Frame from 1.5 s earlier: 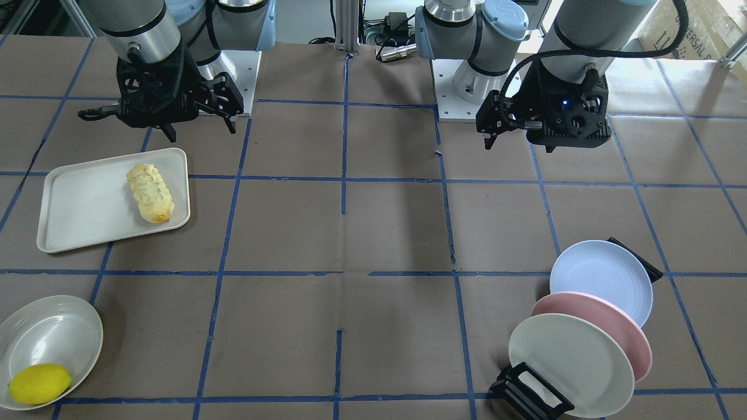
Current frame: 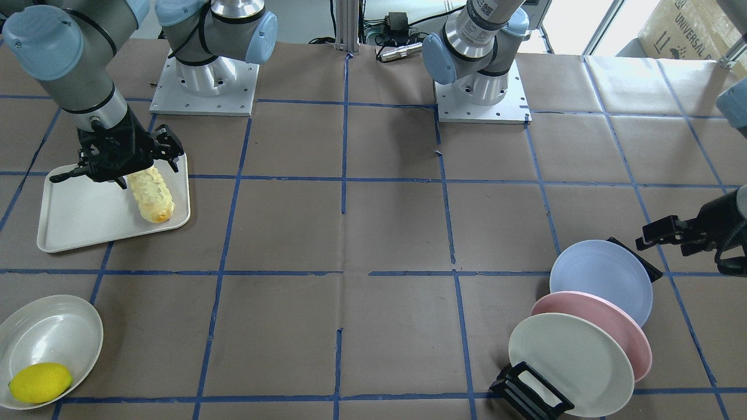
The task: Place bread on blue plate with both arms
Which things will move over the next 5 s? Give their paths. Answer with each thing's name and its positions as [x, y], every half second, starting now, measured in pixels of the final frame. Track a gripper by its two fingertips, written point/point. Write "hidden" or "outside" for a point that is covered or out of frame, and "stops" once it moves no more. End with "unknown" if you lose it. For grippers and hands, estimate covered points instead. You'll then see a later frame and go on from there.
yellow bread loaf: [151, 192] [151, 192] [151, 192] [151, 192] [145, 191] [146, 185] [164, 169] [182, 153] [199, 147] [213, 150] [228, 154]
blue plate: [601, 284] [601, 284] [601, 282] [600, 281] [607, 275] [592, 264] [521, 240] [450, 216] [400, 217] [370, 242] [341, 267]
robot's left gripper: [680, 251]/[638, 246] [679, 296]/[641, 291] [644, 297]/[617, 293] [636, 295]/[629, 294] [644, 291]/[640, 290] [657, 268]/[653, 267] [627, 208]/[623, 207] [509, 194]/[505, 192] [425, 235]/[421, 234] [388, 258]/[384, 257] [401, 266]/[379, 261]
robot's right gripper: [175, 171]/[128, 186] [164, 186]/[121, 202] [165, 192]/[125, 208] [172, 192]/[134, 207] [159, 199]/[146, 203] [142, 193]/[137, 194] [162, 166]/[156, 167] [193, 150]/[186, 151] [196, 148]/[189, 149] [201, 149]/[194, 149] [232, 159]/[225, 160]

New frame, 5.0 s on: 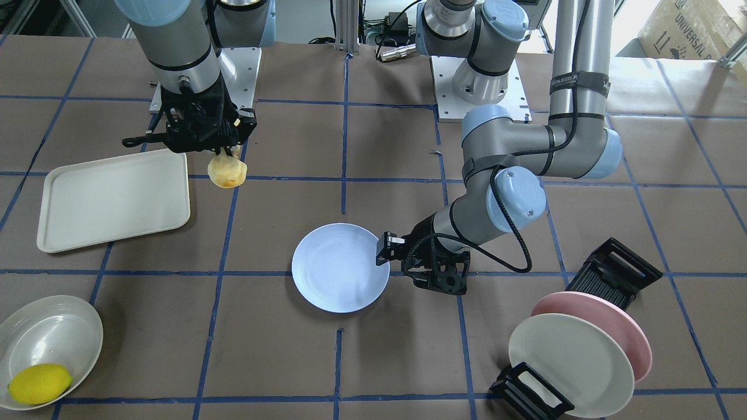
yellow bread loaf: [228, 154] [275, 201] [311, 246] [338, 281] stops
robot's left gripper: [401, 266]/[379, 261] [483, 233]/[441, 230] [534, 184]/[486, 186] [549, 162]/[494, 163] stops
robot's right gripper: [232, 159]/[225, 160] [277, 200]/[271, 201] [327, 254]/[321, 256] [350, 283]/[341, 286] [362, 285]/[324, 294] [346, 266]/[300, 277] [245, 205]/[191, 215] [210, 148]/[153, 154] [210, 137]/[153, 143] [213, 138]/[156, 144] [214, 139]/[159, 145]

